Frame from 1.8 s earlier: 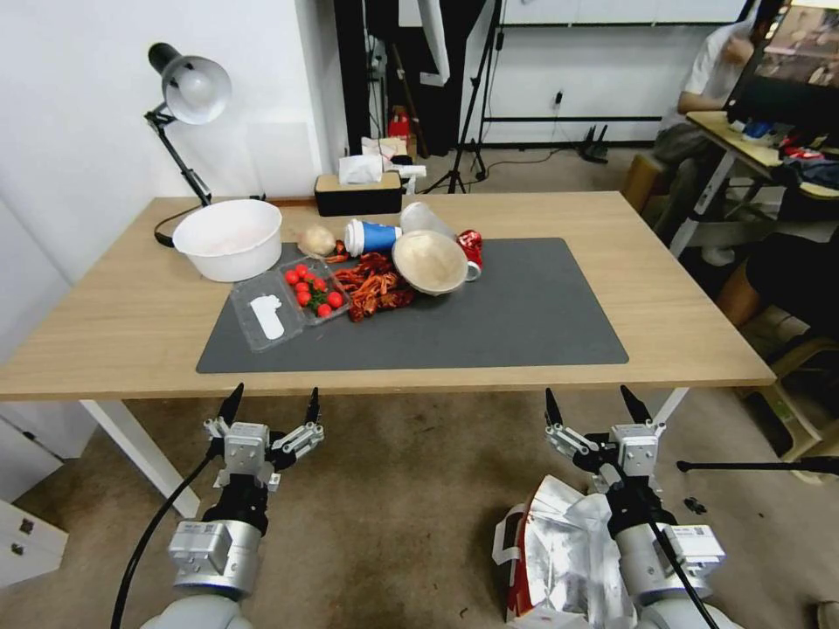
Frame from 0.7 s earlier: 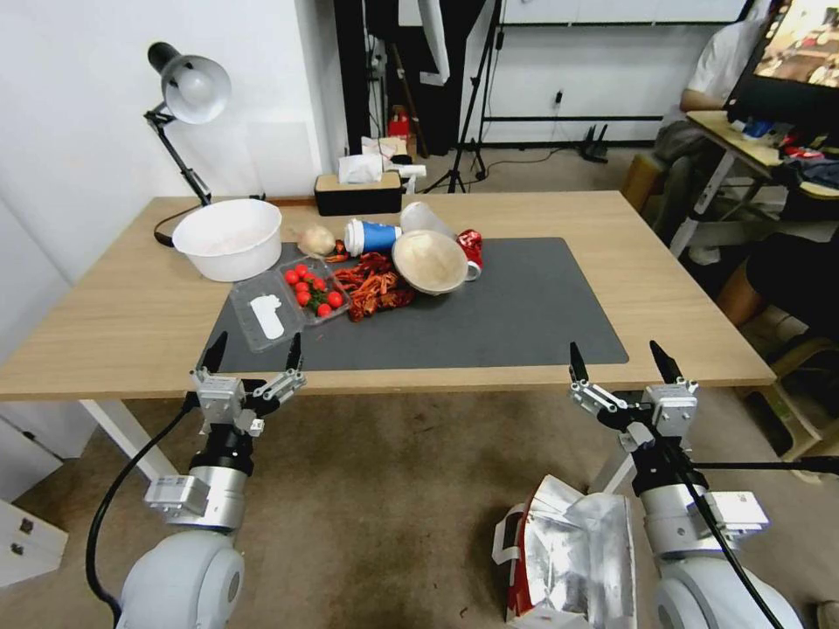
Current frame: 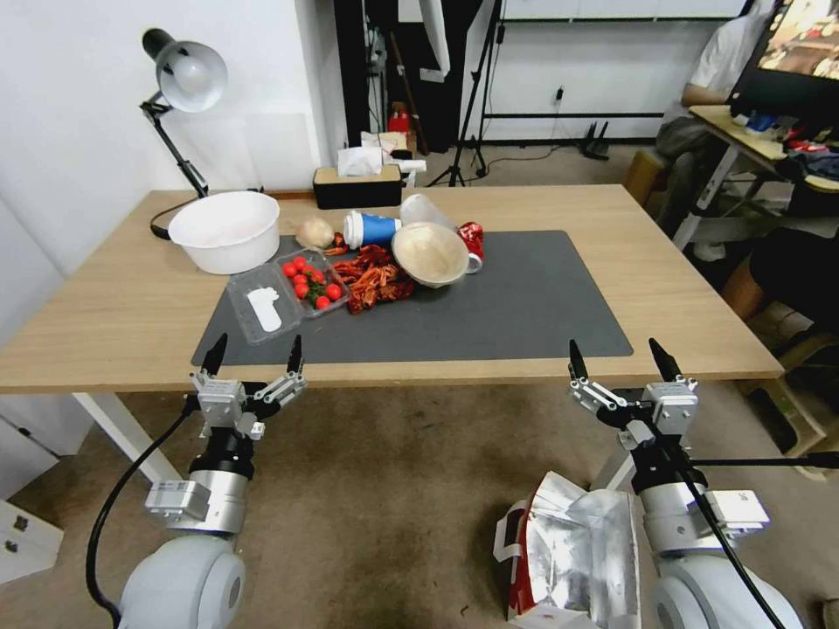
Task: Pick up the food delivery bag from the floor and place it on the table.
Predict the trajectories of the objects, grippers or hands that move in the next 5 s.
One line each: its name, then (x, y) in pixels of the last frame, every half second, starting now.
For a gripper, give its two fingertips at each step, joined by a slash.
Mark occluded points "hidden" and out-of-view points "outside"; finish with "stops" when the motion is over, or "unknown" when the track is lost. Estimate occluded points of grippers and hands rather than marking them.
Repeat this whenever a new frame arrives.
red and white delivery bag: (572, 556) (575, 553) (579, 550) (582, 548) (584, 545) (588, 543) (592, 540) (595, 538) (598, 537) (602, 535) (606, 531)

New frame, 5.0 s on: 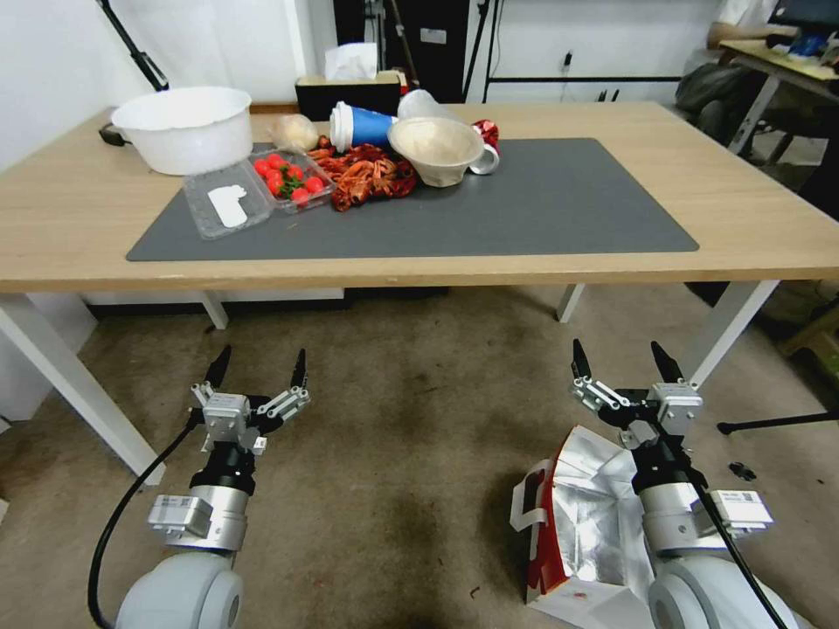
red and white delivery bag: (606, 531) (610, 528) (614, 524) (619, 521) (625, 519) (630, 515) stops
robot's right gripper: (653, 344)/(578, 341) (654, 344)/(579, 340) (659, 342)/(584, 338) (663, 342)/(588, 337) (663, 343)/(587, 338) (660, 346)/(585, 341) (663, 345)/(589, 340) (681, 348)/(604, 345) (763, 374)/(678, 373) (776, 388)/(693, 392) (779, 407)/(701, 409)

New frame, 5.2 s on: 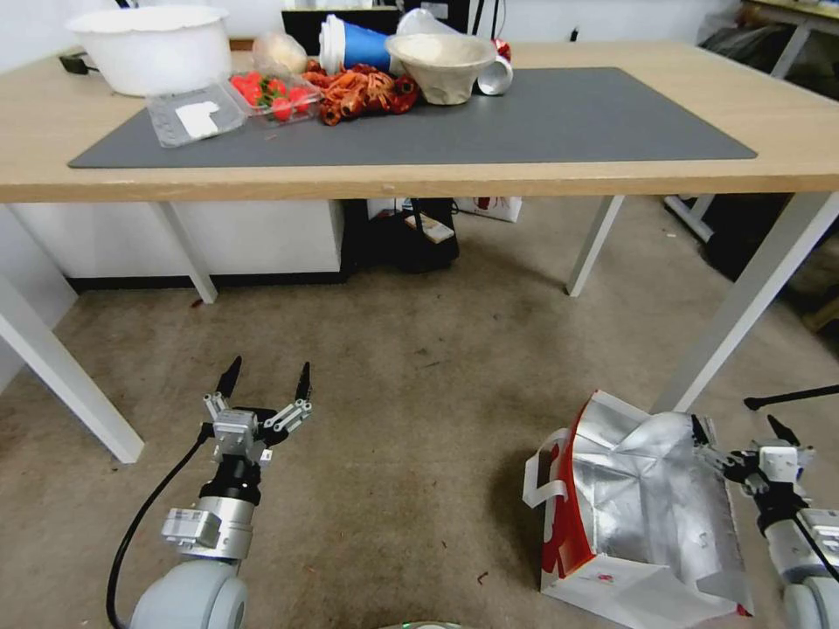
red and white delivery bag: (636, 512) (636, 512) (636, 512) (637, 512) (616, 498) (595, 484) (574, 469) (564, 459) (545, 458) (546, 471) (553, 486)
robot's left gripper: (243, 358)/(309, 364) (240, 359)/(307, 364) (238, 359)/(305, 363) (240, 358)/(307, 363) (239, 358)/(307, 362) (229, 356)/(297, 359) (225, 351)/(293, 352) (225, 345)/(293, 346) (227, 338)/(297, 342) (227, 334)/(297, 340) (231, 337)/(302, 346)
robot's right gripper: (769, 418)/(695, 418) (741, 428)/(675, 425) (711, 435)/(683, 433) (704, 435)/(704, 435) (697, 424)/(696, 424) (656, 371)/(656, 371) (617, 327)/(617, 327) (605, 304)/(605, 304) (582, 304)/(582, 304) (586, 332)/(586, 332) (596, 363)/(596, 363)

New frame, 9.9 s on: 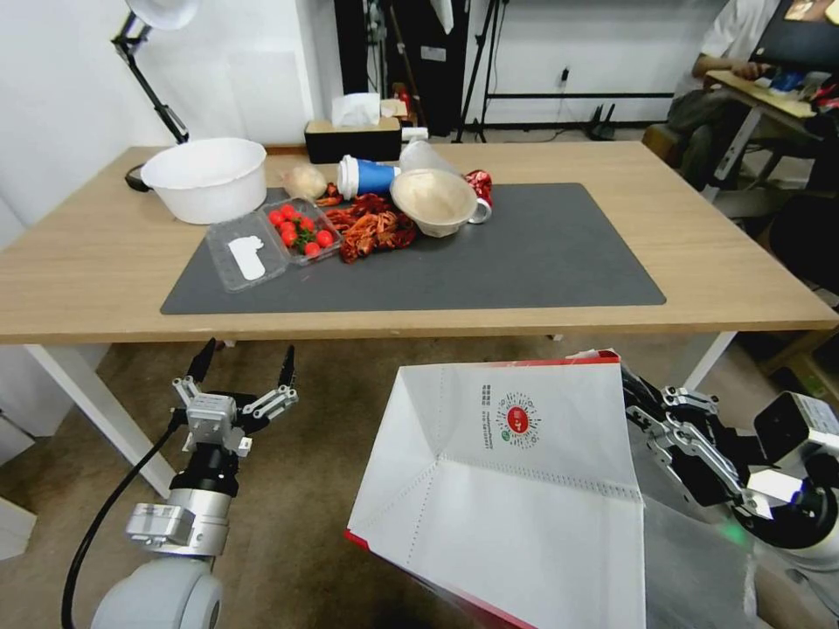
red and white delivery bag: (556, 506) (553, 506) (549, 506) (548, 508) (548, 504) (547, 497) (557, 462) (581, 384) (606, 306) (631, 257) (660, 245)
robot's left gripper: (217, 339)/(293, 347) (219, 343)/(293, 351) (218, 341)/(293, 349) (218, 339)/(293, 347) (212, 336)/(288, 342) (214, 336)/(290, 342) (211, 337)/(288, 343) (214, 337)/(291, 344) (219, 340)/(295, 347) (226, 343)/(302, 351) (233, 346)/(308, 355)
robot's right gripper: (601, 374)/(601, 374) (598, 375)/(598, 375) (595, 376)/(595, 376) (593, 379)/(593, 380) (592, 380)/(592, 381) (594, 375)/(594, 375) (618, 316)/(618, 316) (667, 197)/(667, 197) (736, 99)/(736, 99) (810, 47)/(810, 47) outside

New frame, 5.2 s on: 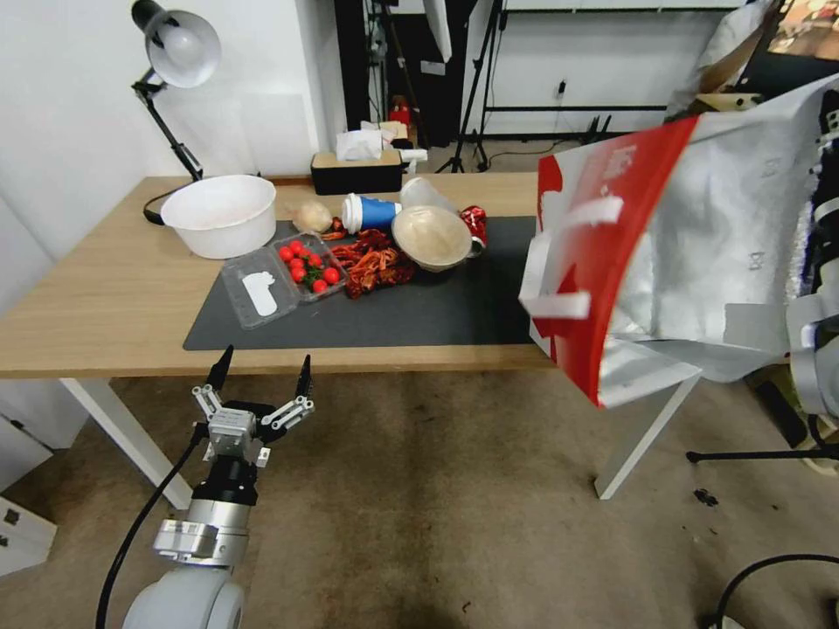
red and white delivery bag: (673, 245) (673, 230) (642, 212) (613, 223) stops
robot's left gripper: (236, 347)/(310, 356) (246, 348)/(319, 360) (250, 349)/(323, 361) (254, 351)/(326, 363) (250, 351)/(324, 363) (249, 351)/(322, 363) (243, 355)/(316, 365) (243, 361)/(314, 371) (244, 384)/(311, 393) stops
robot's right gripper: (837, 97)/(837, 97) (812, 114)/(812, 114) (768, 112)/(758, 102) (776, 122)/(742, 98) (779, 128)/(736, 106) (746, 162)/(695, 158) (683, 250)/(620, 252) (660, 349)/(592, 350) (662, 365)/(595, 366) (656, 383)/(591, 383) (654, 386)/(590, 386)

